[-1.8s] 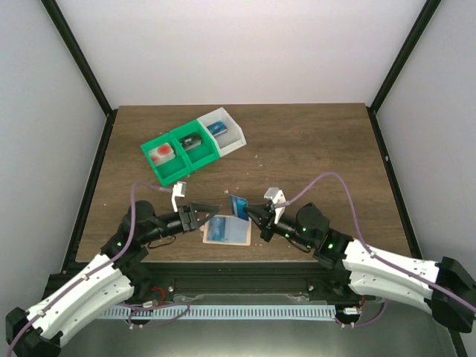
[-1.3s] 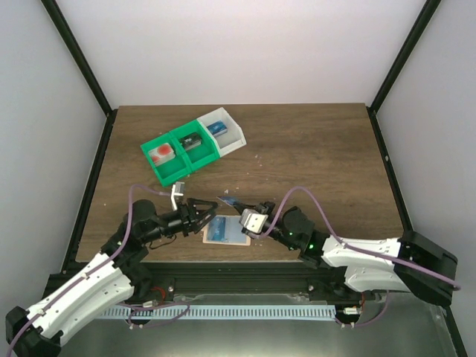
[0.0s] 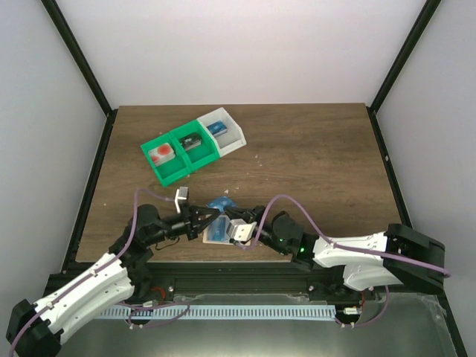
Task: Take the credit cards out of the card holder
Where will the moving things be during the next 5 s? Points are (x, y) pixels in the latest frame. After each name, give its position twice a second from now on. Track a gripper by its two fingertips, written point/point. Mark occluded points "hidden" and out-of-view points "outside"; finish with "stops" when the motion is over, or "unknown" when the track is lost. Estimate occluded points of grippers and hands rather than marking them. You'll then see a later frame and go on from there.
blue credit card: (221, 205) (215, 183) (208, 161) (214, 137) (215, 129) (215, 127) (214, 125) (218, 130) (224, 139) stops
robot's left gripper: (219, 212)/(219, 212) (216, 213)/(216, 213) (206, 173)/(206, 173) (212, 141)/(212, 141) (214, 135)/(214, 135) (209, 134)/(209, 134) (210, 128)/(210, 128) (210, 126)/(211, 125) (210, 125)/(212, 123) (199, 121)/(209, 113) (200, 173)/(214, 167)
robot's right gripper: (225, 209)/(225, 209) (229, 223)/(239, 203) (239, 232)/(258, 209) (245, 232)/(263, 213) (246, 206)/(270, 195) (246, 175)/(264, 171) (248, 172)/(267, 168) (250, 172)/(269, 168) (253, 170)/(272, 165) (253, 181)/(272, 177) (254, 199)/(266, 199)

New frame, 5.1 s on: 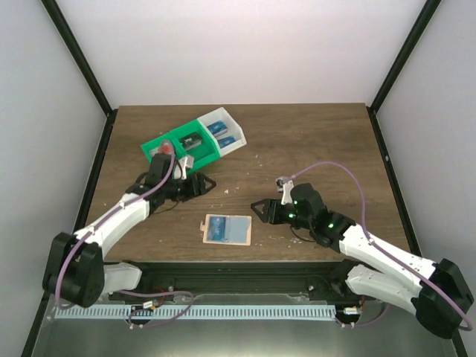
robot's left gripper: (202, 188)/(214, 183) (202, 216)/(212, 211) (207, 220)/(215, 214) (211, 221)/(217, 212) (206, 227)/(216, 218) stops
robot's right gripper: (251, 206)/(263, 206) (241, 223)/(251, 223) (225, 224)/(232, 224) (220, 224)/(227, 225) (220, 227)/(226, 227) (225, 227)/(226, 227) stops

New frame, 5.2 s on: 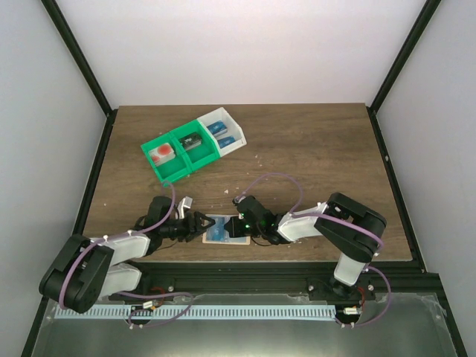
blue credit card: (217, 229) (217, 229) (217, 228) (218, 228) (220, 228) (224, 229) (228, 231) (233, 230) (238, 231) stops
robot's left gripper: (207, 228)/(215, 221) (208, 227)/(215, 220) (208, 226)/(215, 219) (212, 227)/(217, 222) (217, 228)/(218, 227) (220, 228)/(223, 225) (224, 230)/(228, 227) (233, 231)/(237, 228) (232, 230)/(237, 227) (228, 234)/(234, 230) (224, 234)/(231, 230)
robot's right gripper: (225, 228)/(225, 228) (225, 228)/(225, 228) (225, 228)/(225, 228) (225, 229)/(225, 229) (225, 230)/(226, 230) (226, 231)/(228, 231) (229, 231)/(231, 231) (231, 231)/(234, 231) (241, 224)/(246, 224) (245, 220)/(251, 220) (242, 231)/(247, 230)

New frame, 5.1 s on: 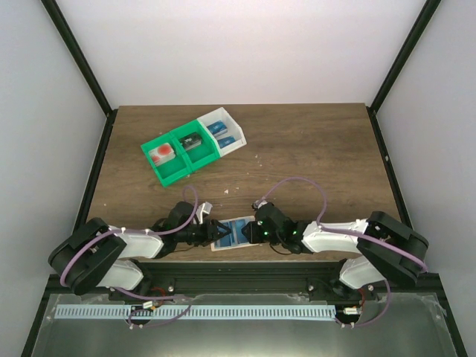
blue credit card: (241, 231) (239, 231) (238, 231) (238, 231) (237, 232) (230, 230) (222, 227) (221, 223) (223, 223) (224, 225) (224, 229)
robot's left gripper: (224, 234)/(231, 230) (226, 233)/(231, 230) (229, 233)/(231, 231) (232, 232)/(232, 232) (231, 234)/(231, 234) (226, 235)/(226, 235) (216, 229)/(216, 229) (215, 225)/(215, 225) (217, 225)/(217, 225) (218, 227)/(218, 227) (218, 230)/(218, 228)
robot's right gripper: (242, 231)/(246, 231) (240, 233)/(244, 233) (240, 233)/(244, 233) (240, 233)/(244, 233) (240, 233)/(244, 233) (240, 234)/(244, 233) (239, 224)/(244, 223) (231, 235)/(235, 223) (239, 245)/(241, 232) (232, 243)/(233, 230) (229, 236)/(229, 236)

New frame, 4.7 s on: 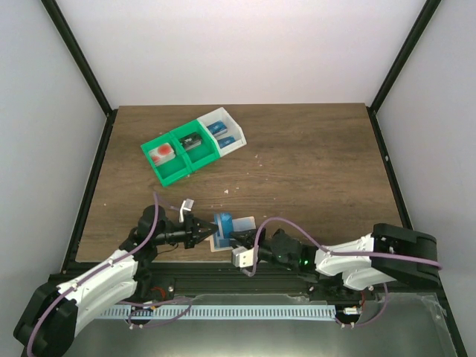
blue credit card: (226, 141) (226, 141) (226, 141) (226, 141) (226, 141) (226, 141) (226, 141) (227, 149) (226, 156) stops
blue credit card: (224, 225) (225, 231) (231, 229) (235, 230) (236, 236) (237, 236) (237, 234) (238, 227) (245, 194) (239, 167) (223, 143)
green and white compartment tray: (193, 147) (193, 147) (193, 147) (193, 147) (193, 147) (193, 147) (193, 147) (194, 151) (193, 157) stops
robot's left gripper: (218, 228)/(218, 228) (216, 231)/(218, 222) (200, 193)/(214, 185) (177, 168)/(189, 161) (177, 148)/(191, 140) (178, 153)/(189, 147) (179, 155)/(187, 151) (179, 158)/(184, 156) (174, 168)/(183, 163) (159, 161)/(183, 151) (157, 179)/(181, 174)
robot's right gripper: (229, 242)/(230, 235) (229, 239)/(229, 239) (234, 230)/(234, 230) (244, 232)/(244, 232) (243, 238)/(243, 238) (244, 237)/(244, 237) (245, 235)/(245, 235) (248, 230)/(248, 230) (254, 199)/(254, 199) (248, 163)/(248, 163) (231, 140)/(231, 140)

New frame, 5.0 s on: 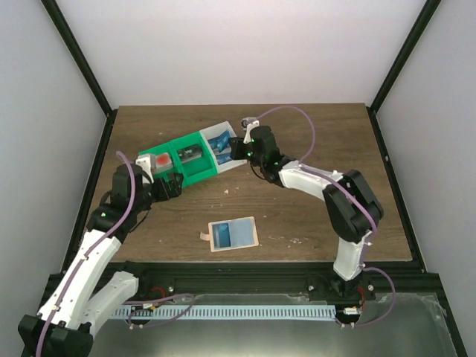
robot's left gripper: (157, 180)/(182, 175) (160, 182)/(183, 178) (161, 182)/(185, 178) (161, 182)/(185, 178) (161, 182)/(185, 178) (161, 182)/(184, 178) (170, 185)/(191, 180) (194, 204)/(208, 199) (210, 226)/(221, 220) (212, 229)/(224, 222) (211, 234)/(221, 226)
robot's right gripper: (230, 140)/(230, 140) (227, 139)/(227, 139) (223, 140)/(223, 140) (222, 137)/(224, 137) (220, 132)/(225, 132) (216, 126)/(225, 127) (226, 139)/(236, 140) (234, 192)/(243, 192) (223, 226)/(231, 225) (225, 233)/(231, 233) (226, 235)/(230, 235)

